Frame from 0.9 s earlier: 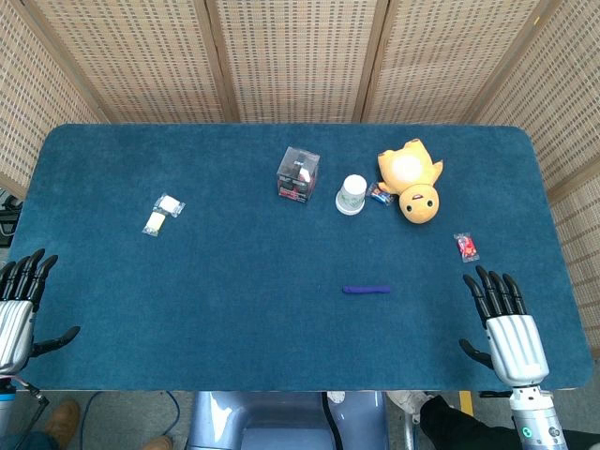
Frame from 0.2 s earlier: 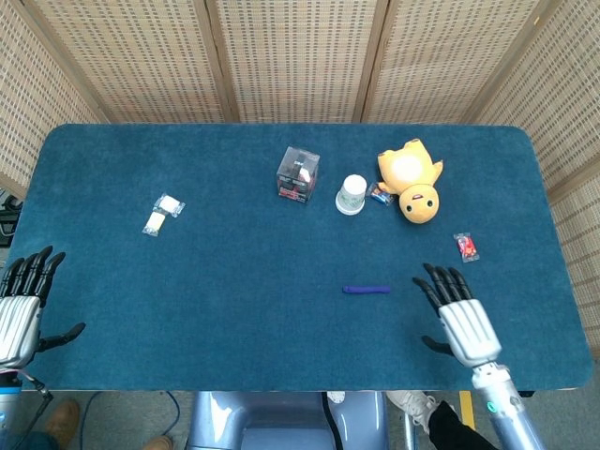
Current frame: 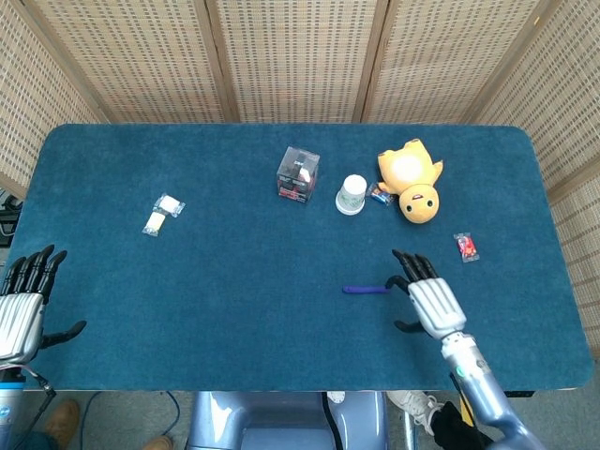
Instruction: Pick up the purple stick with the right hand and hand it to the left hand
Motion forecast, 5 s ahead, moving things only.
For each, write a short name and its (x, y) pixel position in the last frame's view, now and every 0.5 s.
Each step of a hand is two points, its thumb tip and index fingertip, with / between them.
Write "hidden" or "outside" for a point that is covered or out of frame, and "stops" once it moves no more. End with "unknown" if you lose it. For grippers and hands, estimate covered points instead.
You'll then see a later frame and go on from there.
purple stick: (367, 290) (367, 290) (367, 290) (367, 290) (367, 290) (367, 290) (358, 290) (335, 282) (304, 269) (284, 267) (275, 266)
left robot hand: (86, 322)/(67, 251) (86, 320)/(67, 249) (91, 320)/(74, 249) (91, 320)/(74, 249) (91, 320)/(74, 249) (92, 320)/(75, 250) (92, 317)/(76, 249) (101, 305)/(93, 238) (139, 284)/(144, 223) (199, 274)/(210, 232) (242, 272)/(255, 248)
right robot hand: (395, 323)/(387, 287) (369, 298)/(363, 272) (366, 295)/(363, 278) (372, 296)/(369, 282) (373, 294)/(371, 284) (372, 293)/(370, 286) (366, 293)/(364, 285) (343, 286)/(343, 278) (312, 273)/(313, 266) (292, 272)/(293, 264) (283, 271)/(284, 263)

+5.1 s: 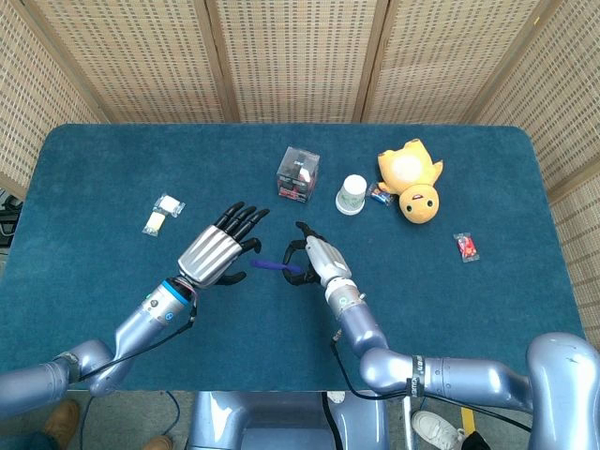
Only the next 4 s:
purple stick: (276, 266) (278, 268) (280, 269) (282, 269) (283, 269) (285, 270) (285, 268) (282, 261) (246, 221)
left robot hand: (246, 274)/(258, 251) (269, 273)/(278, 260) (274, 273)/(283, 262) (273, 273)/(282, 262) (276, 272)/(280, 264) (277, 271)/(280, 265) (277, 268)/(279, 263) (275, 260)/(277, 254) (243, 224)/(244, 217)
right robot hand: (284, 271)/(285, 263) (286, 272)/(286, 265) (287, 273)/(288, 266) (288, 273)/(289, 266) (289, 273)/(290, 266) (292, 273)/(293, 267) (295, 273)/(296, 267) (300, 275)/(301, 269) (312, 276)/(313, 270)

